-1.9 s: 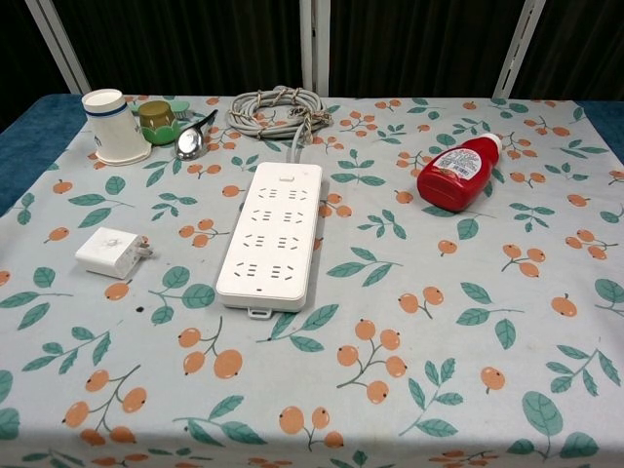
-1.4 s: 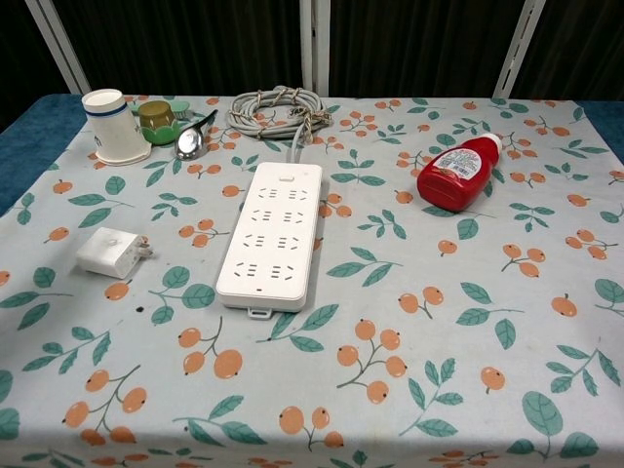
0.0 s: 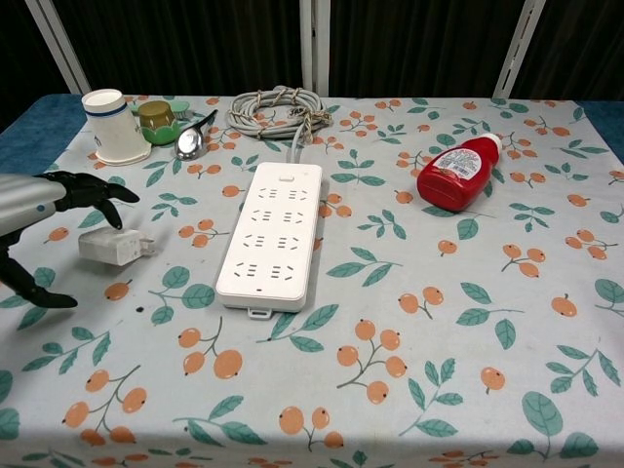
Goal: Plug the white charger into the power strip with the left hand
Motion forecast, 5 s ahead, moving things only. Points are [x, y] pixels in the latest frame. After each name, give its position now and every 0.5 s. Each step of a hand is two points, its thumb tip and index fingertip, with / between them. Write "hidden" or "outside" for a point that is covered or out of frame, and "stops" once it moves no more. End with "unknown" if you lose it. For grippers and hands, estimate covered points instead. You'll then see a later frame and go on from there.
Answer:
white charger: [112, 246] [116, 237] [116, 236] [107, 226] [90, 210] [80, 207] [113, 216] [122, 216] stops
left robot hand: [75, 303]/[119, 227] [91, 281]/[120, 212] [105, 263]/[118, 213] [102, 247]/[103, 208] [83, 225]/[85, 194] [64, 219]/[87, 195] [98, 227]/[130, 203] [113, 230]/[147, 196] [115, 229]/[142, 183] [118, 227]/[135, 184] [120, 227]/[127, 196]

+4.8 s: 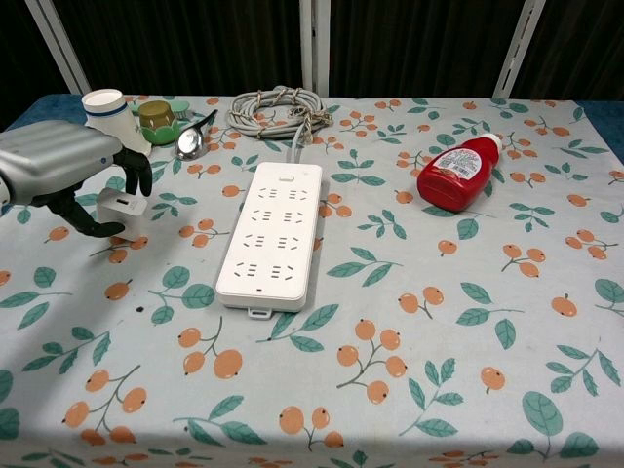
white charger: [122, 214] [122, 214] [141, 197] [230, 164] [294, 176] [282, 184] [278, 188] [274, 190] [273, 192] [271, 196] [273, 198]
left robot hand: [123, 228]/[130, 196] [114, 226]/[121, 196] [141, 210]/[126, 179] [231, 177]/[210, 146] [295, 188]/[272, 160] [284, 195]/[261, 167] [280, 199]/[258, 170] [276, 200]/[255, 172] [275, 202]/[254, 174] [272, 206]/[254, 178] [274, 208]/[255, 180]

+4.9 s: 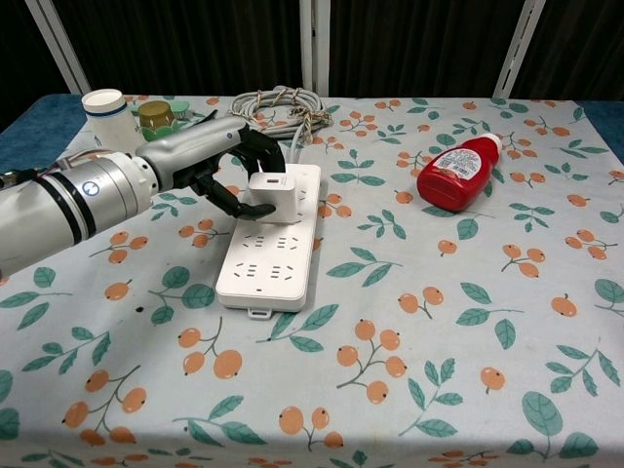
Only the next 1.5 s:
left robot hand: [274, 208]/[255, 179] [272, 212]/[253, 182] [264, 210]/[254, 175] [246, 193]/[265, 143]

